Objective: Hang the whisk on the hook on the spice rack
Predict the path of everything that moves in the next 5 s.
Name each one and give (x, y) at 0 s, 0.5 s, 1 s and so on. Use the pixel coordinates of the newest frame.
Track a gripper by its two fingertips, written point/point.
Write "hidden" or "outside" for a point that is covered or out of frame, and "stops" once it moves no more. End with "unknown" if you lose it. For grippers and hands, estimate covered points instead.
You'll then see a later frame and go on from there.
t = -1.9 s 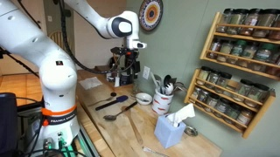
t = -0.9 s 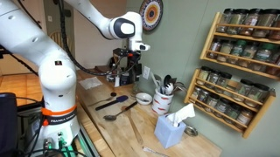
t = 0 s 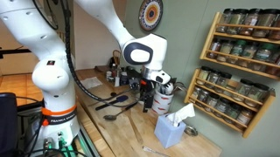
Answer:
small metal whisk: (158, 153) (158, 153) (158, 153) (158, 153) (158, 153) (158, 153) (158, 153) (158, 153) (159, 153) (163, 155) (160, 143)
gripper: (145, 112)/(141, 101) (146, 131)/(143, 119) (147, 142)/(146, 128) (151, 142)/(149, 128) (154, 151)/(153, 135) (153, 155)/(153, 143) (154, 155)/(154, 147) (156, 154)/(156, 148) (158, 155)/(159, 152) outside/(162, 155) (154, 143)/(154, 141)

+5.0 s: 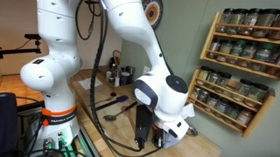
small metal whisk: (160, 143) (156, 121) (156, 100) (162, 82) (163, 72) (162, 68) (166, 64) (172, 62) (179, 65) (184, 68) (187, 71)
gripper: (154, 143)/(154, 141) (146, 120)/(146, 118) (150, 93)/(150, 92) (157, 76)/(157, 75) (160, 68)/(160, 67) (161, 67)/(160, 66) (163, 60)/(163, 59) (171, 60)/(171, 59) (179, 63)/(179, 62) (185, 66)/(185, 65) (186, 69)/(186, 68)

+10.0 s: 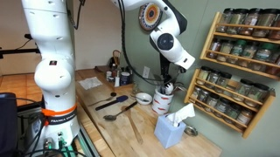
small metal whisk: (186, 70) (187, 70) (187, 70) (188, 70) (188, 70) (189, 71) (189, 71) (189, 71) (189, 72) stops
gripper: (185, 67)/(185, 66) (187, 68)/(187, 67) (187, 68)/(187, 67) (188, 68)/(188, 67) (188, 68)/(188, 67) (189, 68)/(189, 67) (190, 68)/(190, 67) (189, 69)/(189, 68) (189, 70)/(189, 68) (188, 76)/(187, 67) (184, 78)/(183, 65)

